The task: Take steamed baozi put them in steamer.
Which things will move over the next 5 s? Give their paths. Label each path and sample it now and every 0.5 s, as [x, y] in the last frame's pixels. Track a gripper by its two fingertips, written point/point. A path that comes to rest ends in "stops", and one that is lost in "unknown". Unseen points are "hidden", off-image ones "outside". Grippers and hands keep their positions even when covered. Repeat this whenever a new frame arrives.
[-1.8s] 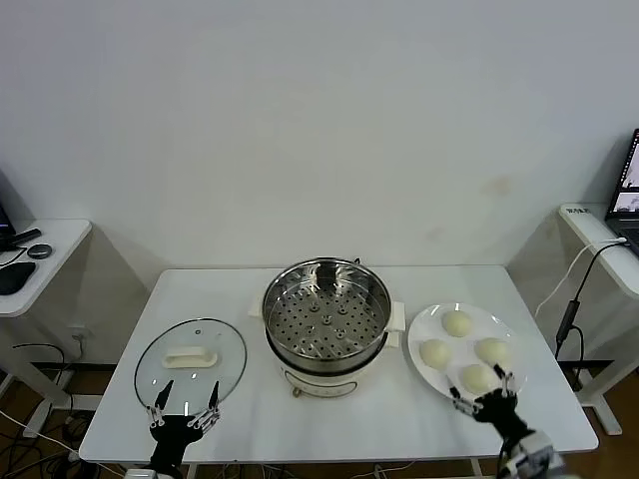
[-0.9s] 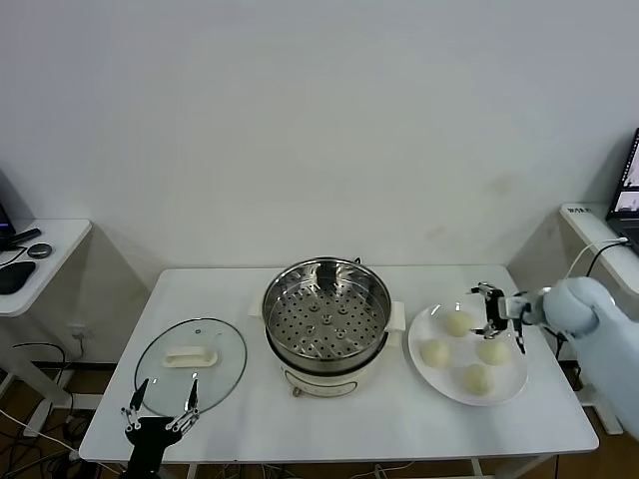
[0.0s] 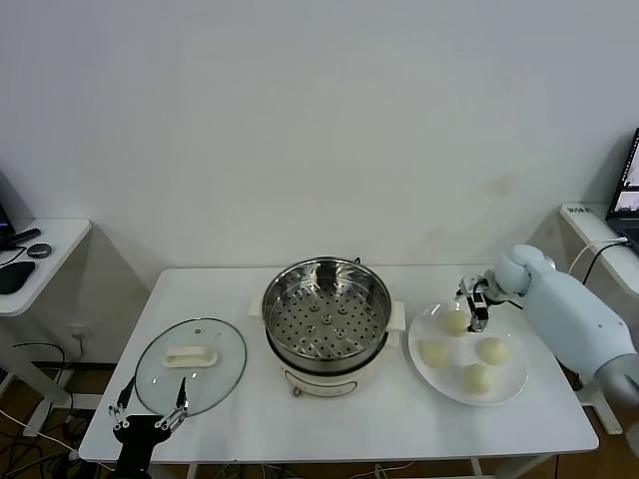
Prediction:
white baozi: [457, 323] [457, 323] [456, 315] [444, 305] [385, 289] [326, 273] [324, 283] [321, 292] stops
robot's left gripper: [134, 377]/[183, 378] [134, 378]/[183, 379] [134, 378]/[183, 379] [138, 373]/[187, 376] [134, 364]/[183, 366] [123, 362]/[173, 363] [119, 362]/[170, 363] [118, 362]/[169, 362] [121, 354]/[172, 354] [129, 351]/[178, 352] [127, 359]/[176, 360]
robot's right gripper: [456, 301]/[464, 331] [454, 308]/[461, 336] [455, 315]/[459, 331] [446, 282]/[451, 300] [365, 241]/[379, 260] [315, 274]/[337, 284] [311, 288]/[337, 293] [305, 283]/[340, 290] [353, 256]/[383, 281] [436, 291]/[453, 326] [449, 326]/[462, 360]

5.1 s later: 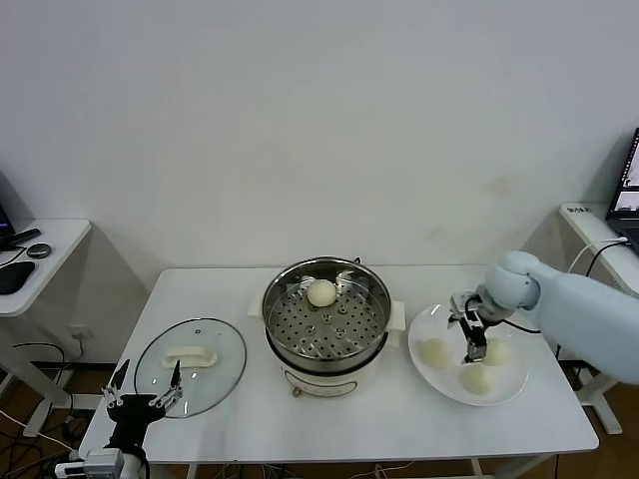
white baozi: [435, 353] [435, 353] [435, 351] [441, 334] [405, 290] [345, 285] [301, 310] [294, 320] stops
robot's left gripper: [127, 359]/[176, 360] [121, 362]/[170, 363] [123, 361]/[173, 362] [124, 357]/[174, 358] [132, 351]/[181, 353] [127, 351]/[176, 351] [121, 351]/[170, 350] [117, 351]/[167, 350] [122, 346]/[171, 347] [132, 346]/[180, 348] [130, 351]/[178, 353]
robot's right gripper: [447, 329]/[459, 363] [433, 333]/[444, 366] [428, 342]/[434, 363] [436, 327]/[442, 347] [405, 269]/[412, 292] [330, 277]/[336, 301] [296, 302]/[300, 326] [290, 308]/[293, 340] [324, 284]/[334, 320] [428, 296]/[446, 333] [476, 339]/[493, 375]

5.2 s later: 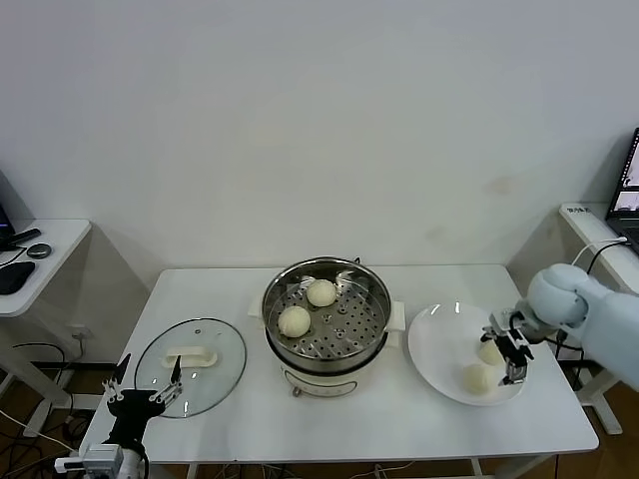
white baozi: [477, 378] [477, 378] [478, 377] [470, 341] [434, 303] [366, 295] [334, 323] [336, 333] stops
robot's left gripper: [129, 354]/[177, 356] [126, 356]/[175, 358] [124, 357]/[173, 359] [123, 353]/[173, 355] [121, 348]/[171, 349] [119, 350]/[169, 350] [112, 352]/[162, 351] [111, 353]/[162, 353] [110, 351]/[161, 350] [118, 343]/[168, 345] [130, 345]/[179, 348]
robot's right gripper: [480, 350]/[498, 386] [474, 357]/[489, 392] [471, 366]/[482, 392] [470, 353]/[477, 372] [428, 276]/[438, 295] [345, 290]/[362, 305] [319, 322]/[344, 331] [324, 336]/[354, 339] [319, 319]/[358, 326] [374, 260]/[401, 288] [459, 286]/[474, 320]

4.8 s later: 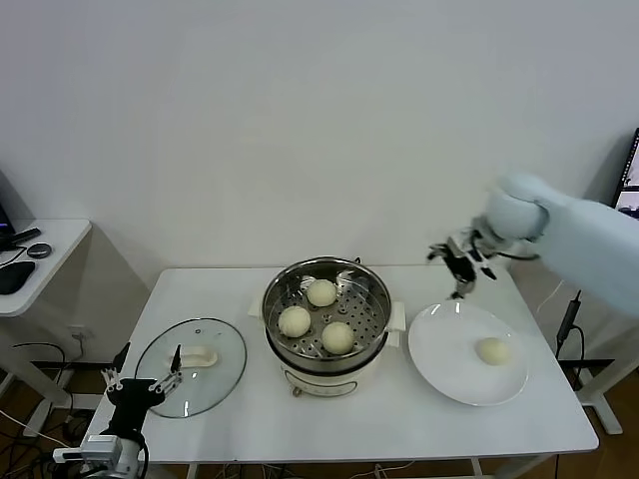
white baozi: [492, 350] [492, 350] [493, 349] [493, 349] [495, 339] [445, 281] [377, 278] [360, 294] [356, 303] stops
robot's left gripper: [127, 343]/[176, 345] [129, 348]/[178, 351] [128, 352]/[177, 355] [127, 353]/[176, 355] [126, 351]/[175, 354] [129, 343]/[178, 346] [122, 342]/[172, 344] [115, 343]/[166, 344] [114, 343]/[165, 343] [112, 340]/[163, 341] [119, 336]/[169, 336]
robot's right gripper: [431, 268]/[449, 302] [485, 310]/[498, 344] [491, 332]/[504, 364] [488, 339]/[497, 363] [492, 334]/[498, 350] [444, 270]/[449, 288] [368, 269]/[373, 288] [358, 288]/[362, 306] [354, 291]/[360, 314] [354, 274]/[358, 310] [349, 246]/[336, 284]

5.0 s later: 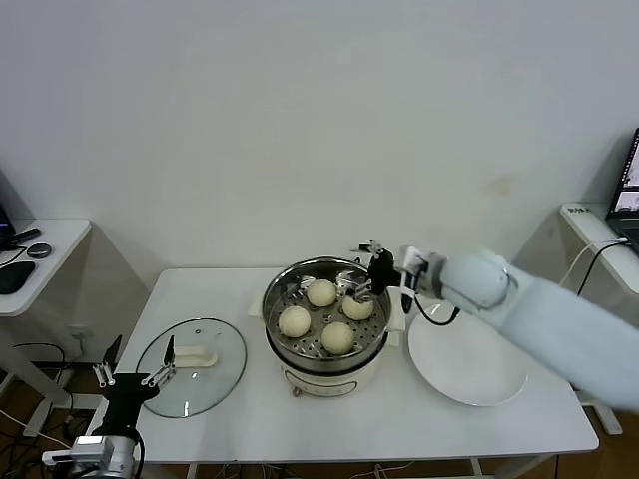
glass lid with white handle: [191, 367] [191, 367] [191, 367] [191, 367] [191, 367] [191, 367] [189, 366] [178, 364] [163, 326] [205, 313] [262, 309]
robot's left gripper: [119, 336]/[169, 336] [131, 336]/[182, 337] [134, 340]/[180, 352] [175, 346]/[188, 371] [179, 336]/[184, 361] [180, 326]/[183, 349] [184, 330]/[185, 340] [176, 330]/[176, 333] [145, 290]/[147, 293] [206, 257]/[208, 261] [286, 256]/[287, 260]
robot's right gripper: [349, 246]/[336, 284] [397, 240]/[361, 268] [520, 309]/[474, 317] [568, 347]/[517, 346] [578, 364]/[525, 361] [580, 370]/[527, 366] [570, 372]/[519, 370] [558, 369]/[509, 370] [534, 369]/[487, 372] [509, 369]/[465, 373] [493, 367]/[451, 372]

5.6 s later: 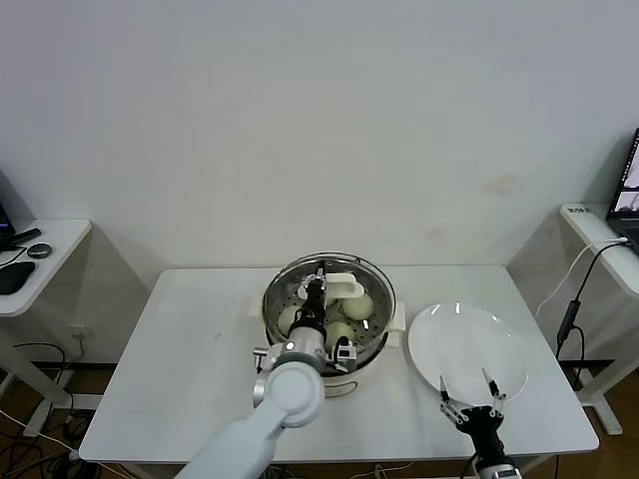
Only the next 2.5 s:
robot's left gripper: [323, 262]/[323, 266] [321, 266]/[321, 269] [320, 268]/[320, 272] [316, 264]/[317, 273] [312, 273]/[333, 301] [240, 323]/[288, 339]

